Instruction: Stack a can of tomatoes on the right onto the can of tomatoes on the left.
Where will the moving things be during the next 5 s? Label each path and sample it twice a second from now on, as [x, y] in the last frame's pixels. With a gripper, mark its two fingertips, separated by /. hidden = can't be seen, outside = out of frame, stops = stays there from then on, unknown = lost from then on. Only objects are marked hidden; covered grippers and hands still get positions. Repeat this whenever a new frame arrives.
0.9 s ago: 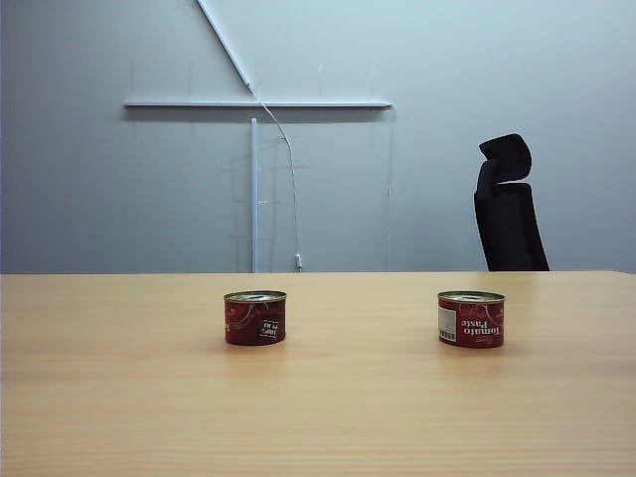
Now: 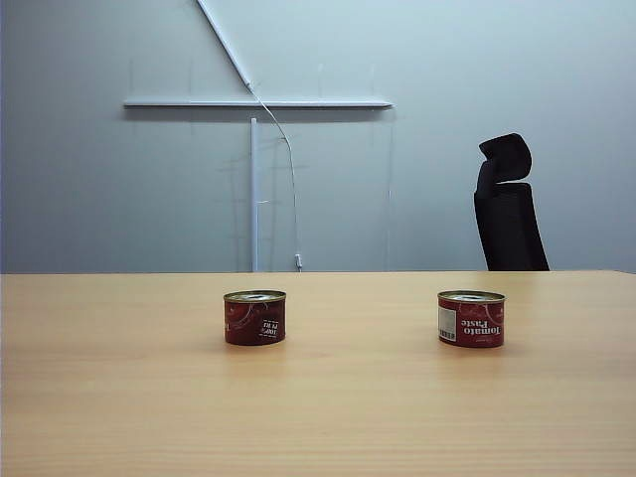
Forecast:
red tomato paste can: [471, 319] [471, 319] [471, 319] [469, 318] [410, 273] [283, 257] [254, 259] [257, 274] stops
robot's left gripper: outside [67, 284]/[67, 284] [67, 277]/[67, 277] [67, 278]/[67, 278] [55, 276]/[55, 276] outside outside outside outside outside outside
robot's right gripper: outside outside [465, 279]/[529, 278] [435, 311]/[502, 309] [389, 256]/[424, 265] [253, 243]/[291, 251] [226, 249]/[265, 252] [231, 267]/[271, 267] [230, 267]/[271, 267] [208, 184]/[274, 201] outside

